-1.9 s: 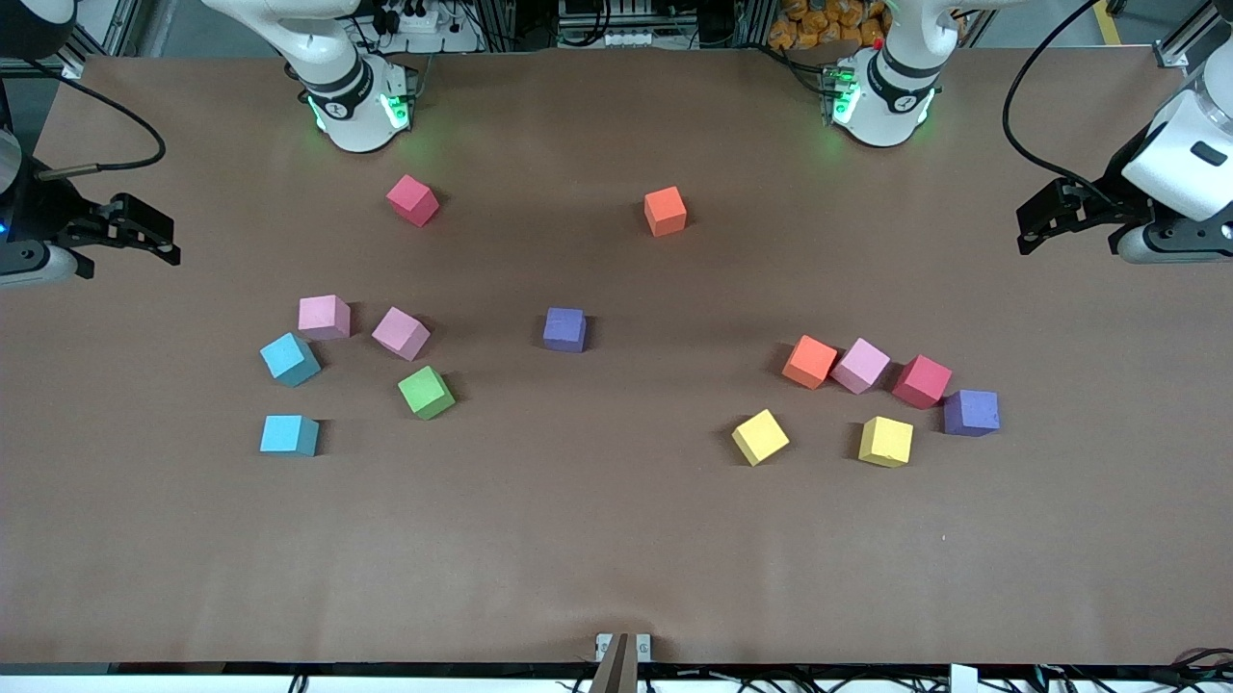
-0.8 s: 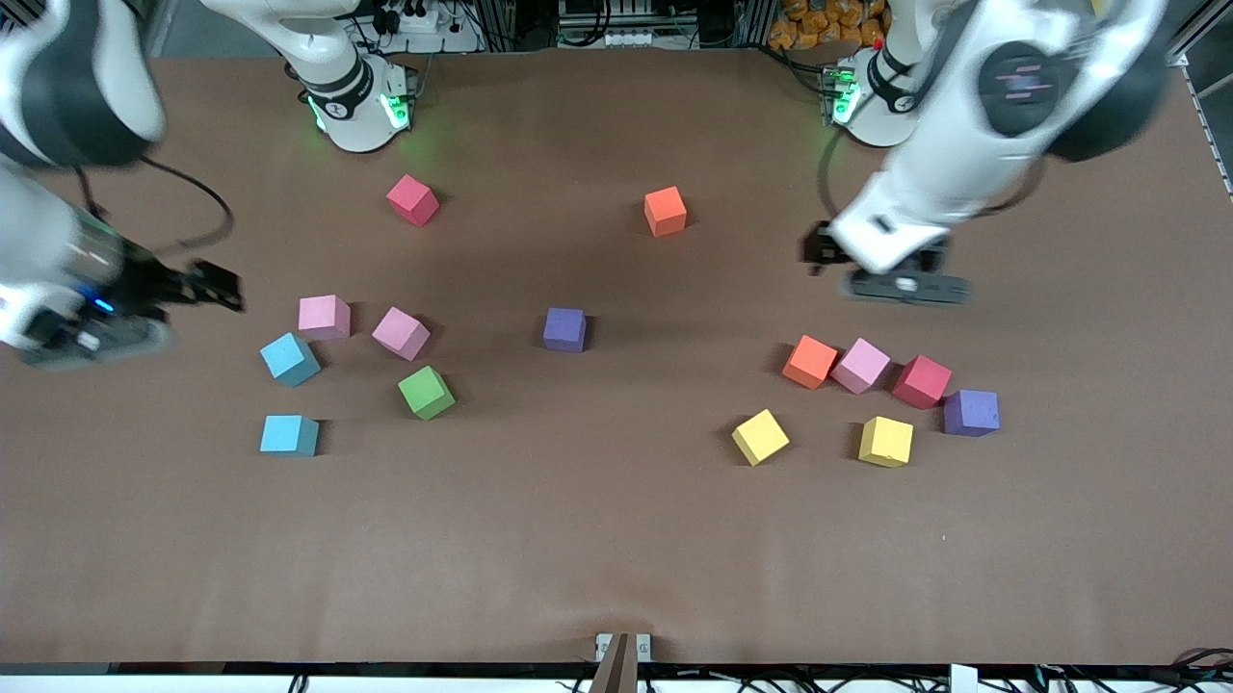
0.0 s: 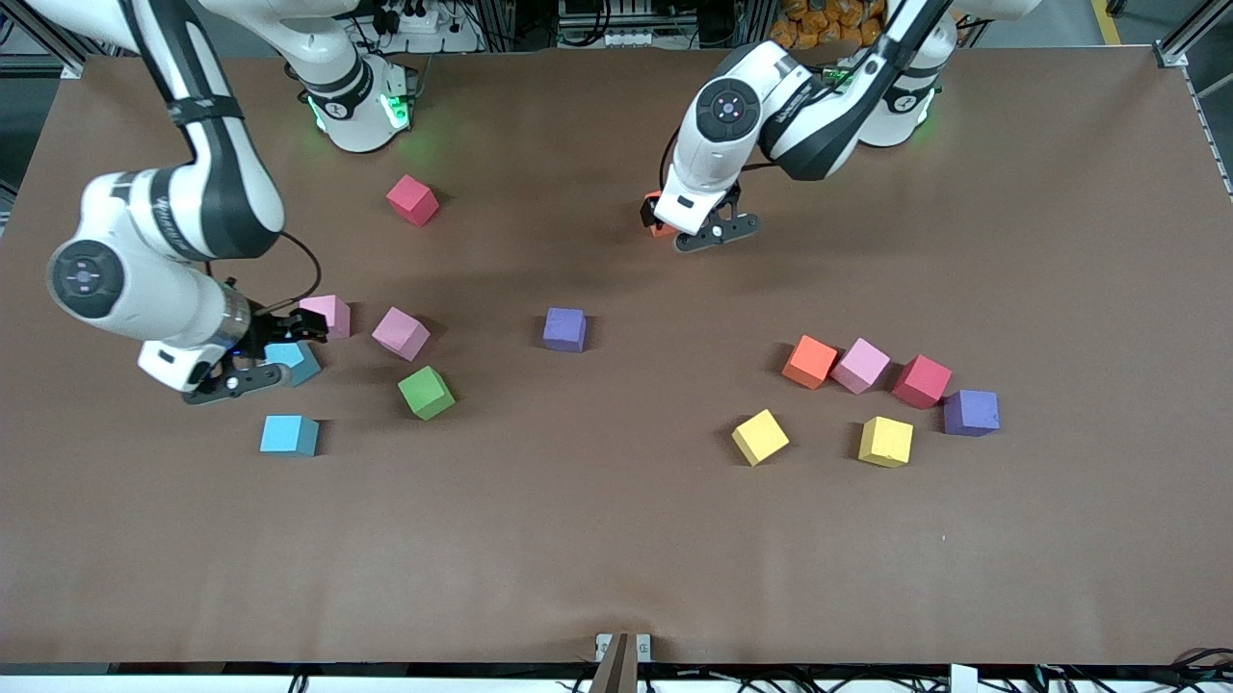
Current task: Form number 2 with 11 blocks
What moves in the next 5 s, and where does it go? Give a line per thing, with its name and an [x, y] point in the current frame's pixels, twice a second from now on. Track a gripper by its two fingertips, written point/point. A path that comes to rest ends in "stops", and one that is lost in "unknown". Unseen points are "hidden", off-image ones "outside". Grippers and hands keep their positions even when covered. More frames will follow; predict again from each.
pink block: [401, 333] [401, 333] [401, 333] [401, 333] [401, 333] [402, 333] [410, 331] [424, 327] [438, 323] [473, 298] [521, 262]
robot's left gripper: [660, 226]/[709, 212] [640, 224]/[684, 206] [642, 221]/[685, 204] [642, 224]/[683, 206] [645, 222]/[673, 215] [627, 219]/[654, 216] [618, 226]/[645, 223] [606, 223]/[636, 220] [604, 235]/[650, 230] [622, 261]/[674, 251] [740, 342]/[785, 314]
robot's right gripper: [265, 353]/[321, 337] [310, 345]/[359, 316] [344, 341]/[388, 308] [369, 349]/[408, 313] [383, 347]/[419, 312] [385, 347]/[421, 313] [388, 344]/[412, 322] [398, 338]/[424, 320] [413, 330]/[440, 312] [447, 318]/[469, 294] [505, 283]/[515, 252]

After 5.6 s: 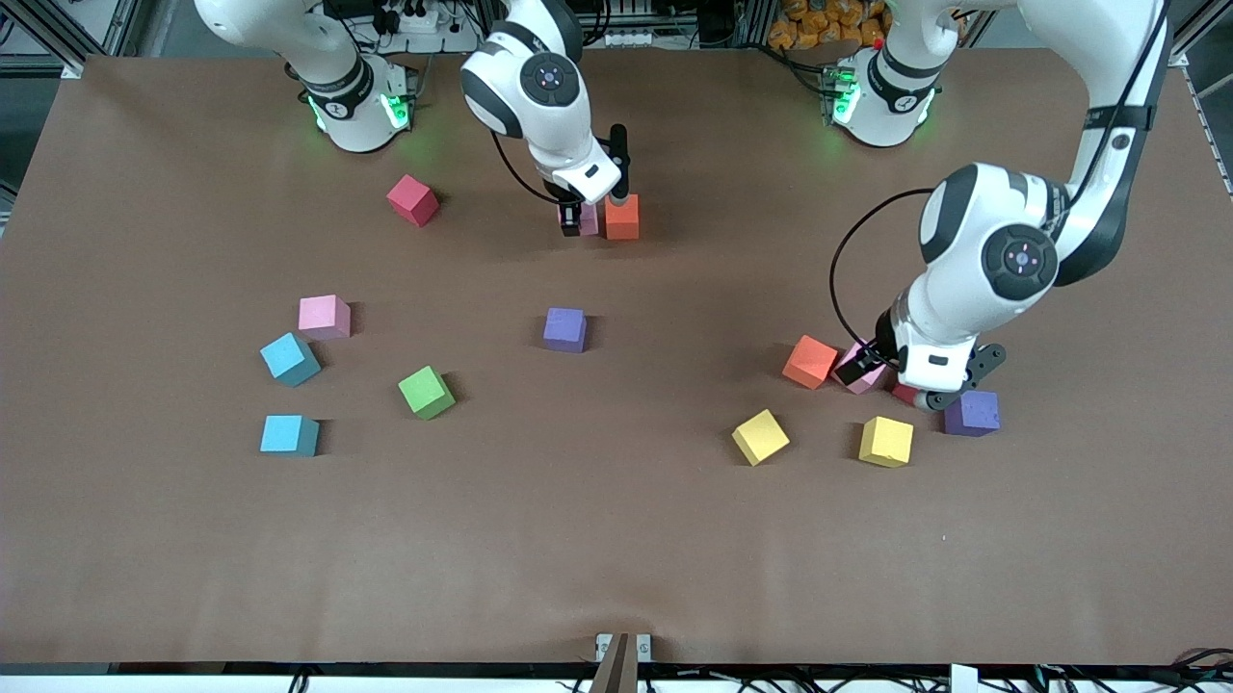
robot's left gripper: [844, 375]/[887, 342] [825, 372]/[861, 333] [818, 373]/[853, 334] [809, 374]/[840, 335] [806, 373]/[836, 334] [804, 376]/[832, 337] [798, 379]/[824, 338] [797, 378]/[823, 338] [797, 375]/[819, 341] [795, 371]/[812, 346] [786, 368]/[801, 344]
robot's right gripper: [573, 230]/[572, 200] [575, 231]/[575, 202] [573, 231]/[573, 202] [581, 221]/[582, 193] [584, 224]/[584, 196] [585, 230]/[586, 202] [586, 232]/[587, 204] [587, 238]/[588, 196] [592, 237]/[593, 195] [578, 246]/[583, 201] [545, 270]/[559, 223]

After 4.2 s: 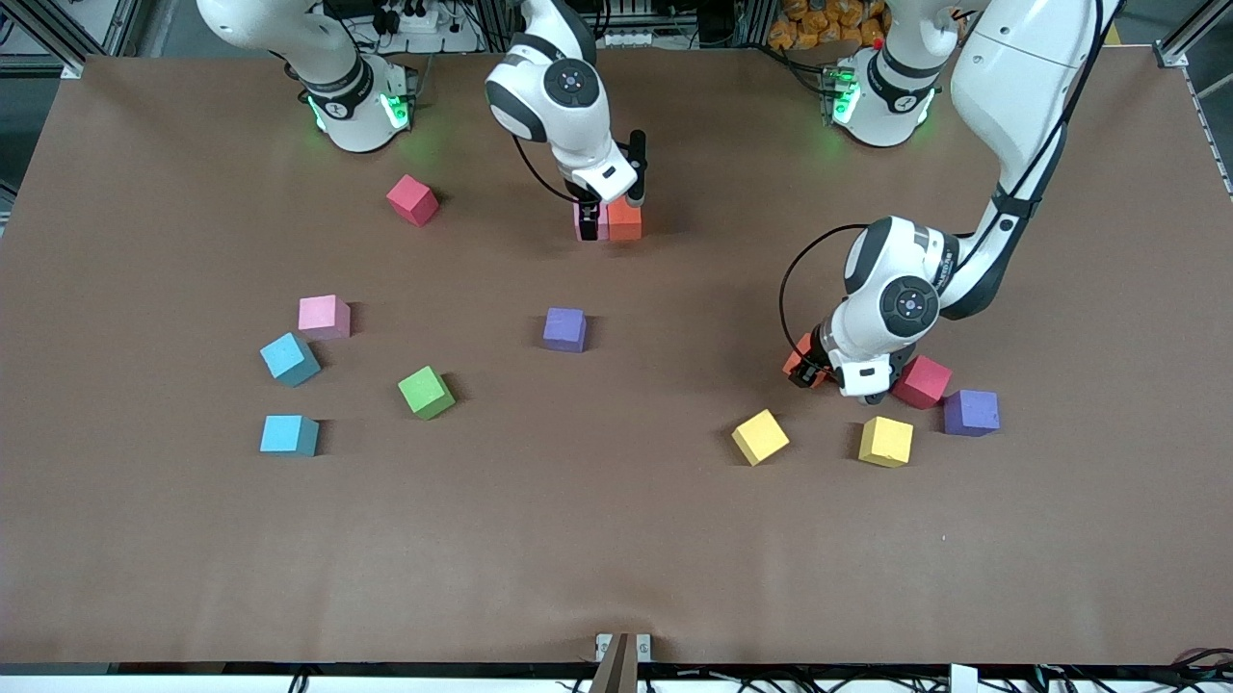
orange block: [809, 360] [799, 357] [780, 347] [745, 314] [738, 275] [717, 241] [696, 222] [684, 216] [669, 216] stops
robot's left gripper: [796, 374]/[817, 343] [794, 371]/[810, 348] [768, 360]/[781, 336] [730, 326]/[739, 299] [740, 284]/[744, 257] [710, 257]/[707, 230] [694, 235]/[692, 209] [678, 228]/[677, 203] [665, 228]/[665, 202] [657, 225]/[657, 199] [656, 229]/[655, 203]
robot's right gripper: [592, 235]/[593, 193] [566, 256]/[574, 211] [539, 279]/[555, 232] [541, 283]/[557, 236] [537, 284]/[553, 236] [496, 303]/[518, 255] [464, 322]/[489, 277] [453, 335]/[480, 290] stops

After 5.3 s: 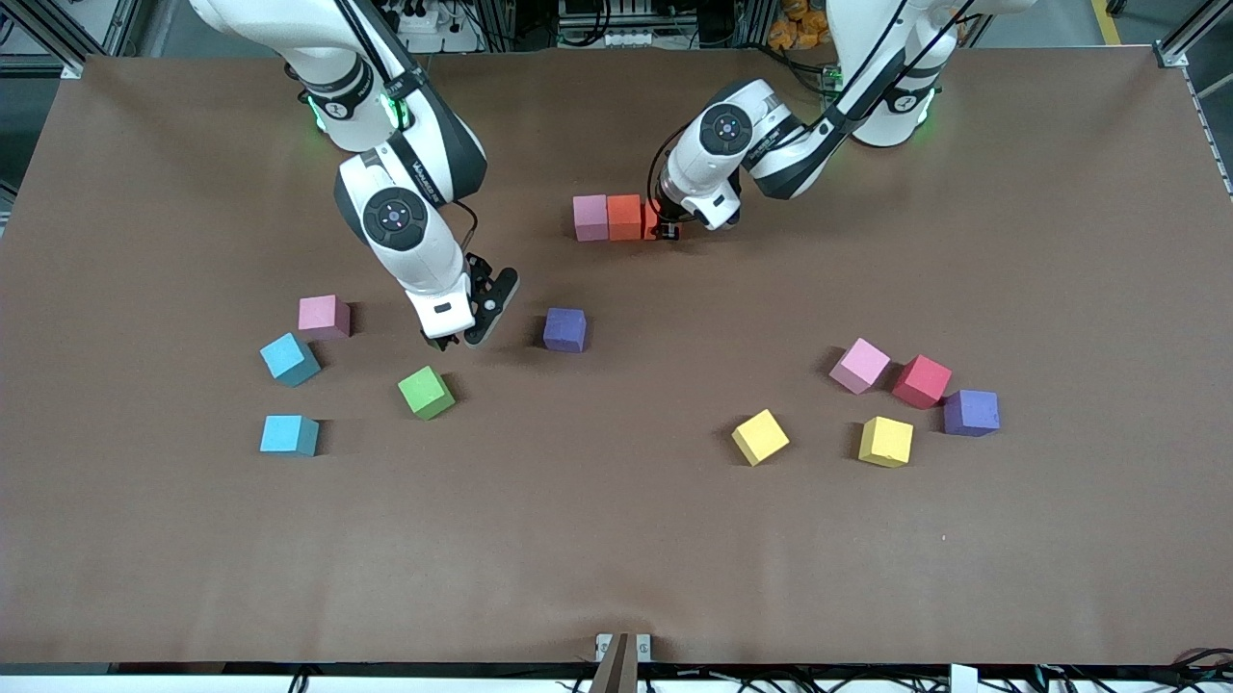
green block: [426, 393] [426, 393] [426, 393] [426, 393] [426, 393] [426, 393] [426, 393] [426, 393] [426, 393] [436, 394] [477, 372]
robot's left gripper: [656, 232]/[656, 207] [654, 233]/[654, 208] [650, 232]/[651, 206] [651, 239]/[654, 196] [651, 248]/[653, 204] [649, 245]/[652, 201] [663, 265]/[668, 220] [699, 301]/[712, 255] [750, 327]/[773, 284] [799, 359]/[831, 319] [839, 392]/[876, 356]
robot's right gripper: [454, 338]/[481, 294] [453, 339]/[480, 294] [446, 343]/[474, 299] [430, 354]/[461, 310] [392, 385]/[429, 344] [379, 425]/[420, 388] [396, 414]/[439, 381] [403, 414]/[445, 383] [409, 411]/[450, 381] [419, 405]/[445, 386] [460, 385]/[487, 367]

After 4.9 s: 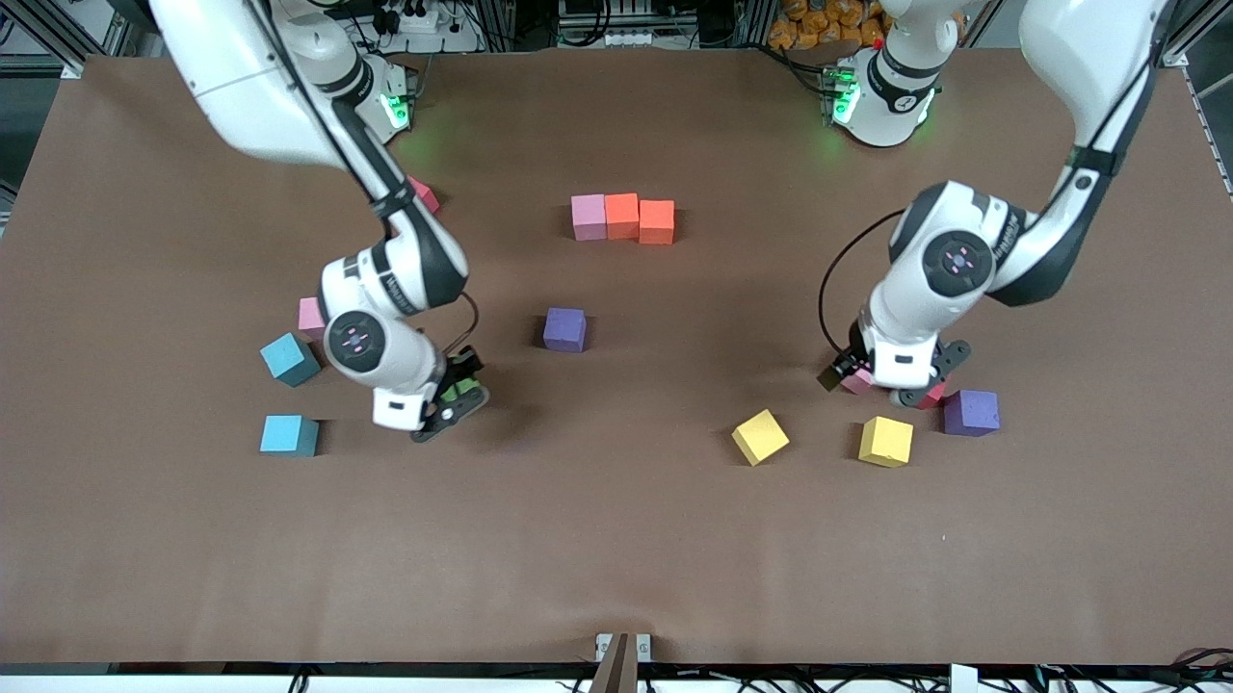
green block: [455, 385] [536, 337] [624, 271] hidden hidden hidden hidden hidden hidden hidden [659, 244]
robot's left gripper: [830, 382]/[868, 347] [867, 408]/[892, 365] [883, 404]/[901, 357] [885, 398]/[906, 352] [881, 394]/[903, 349] [876, 393]/[899, 348] [875, 393]/[898, 349] [871, 393]/[894, 350] [863, 393]/[887, 350] [851, 392]/[876, 350] [848, 391]/[873, 350]
robot's right gripper: [442, 396]/[469, 377] [517, 346]/[547, 332] [598, 281]/[630, 274] [635, 270]/[665, 268] [640, 262]/[669, 259] [644, 255]/[673, 252] [645, 253]/[674, 250] [642, 251]/[671, 248] [632, 249]/[678, 246] [637, 254]/[684, 252] [597, 293]/[647, 295]

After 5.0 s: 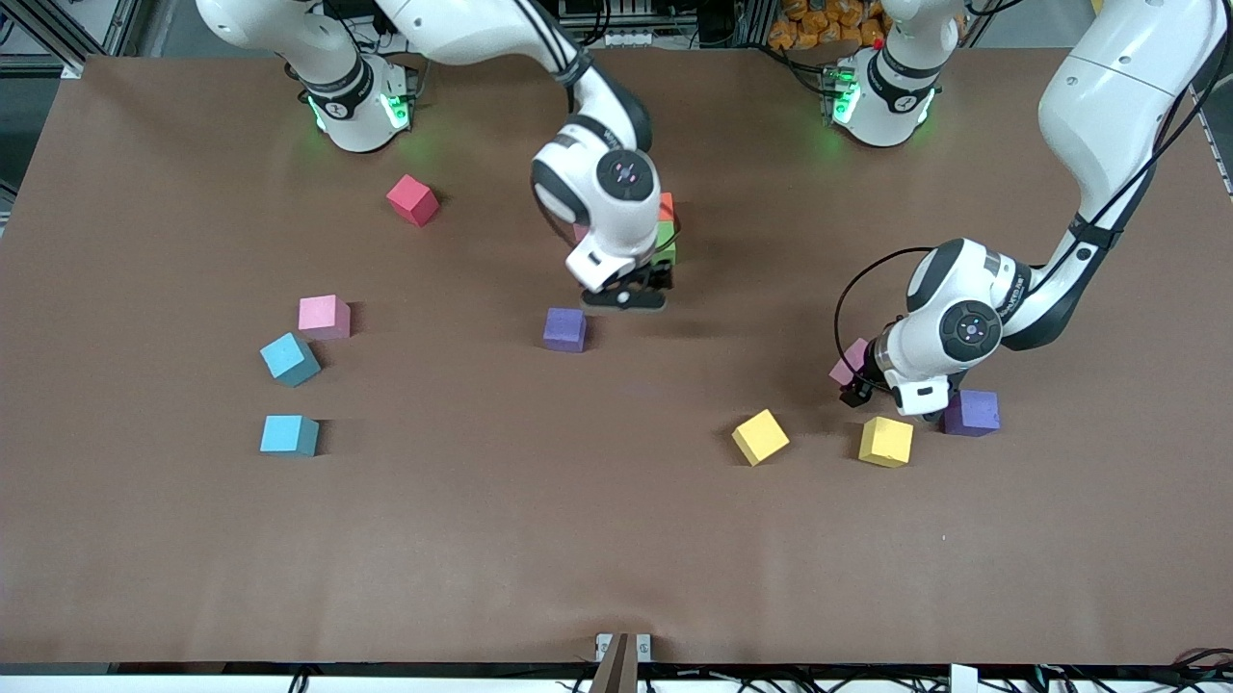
pink block: [859, 366] [857, 368] [832, 365] [784, 349] [737, 333] [694, 318] [683, 305] [671, 295] stops
purple block: [564, 329] hidden hidden hidden hidden hidden [537, 348] [537, 348] [539, 347] [542, 344] [534, 336]
robot's left gripper: [848, 391]/[873, 350] [849, 385]/[869, 360] [826, 382]/[846, 360] [754, 362]/[779, 345] [688, 339]/[716, 328] [661, 317]/[691, 311] [655, 305]/[685, 300] [646, 296]/[676, 293] stops
robot's right gripper: [603, 289]/[652, 291] [551, 321]/[602, 321] [538, 336]/[588, 333] [535, 341]/[584, 338] [543, 340]/[579, 339] [537, 346]/[569, 346] [523, 347]/[552, 356] [520, 344]/[545, 360] [512, 351]/[536, 370] [519, 346]/[544, 364] [511, 333]/[536, 350]

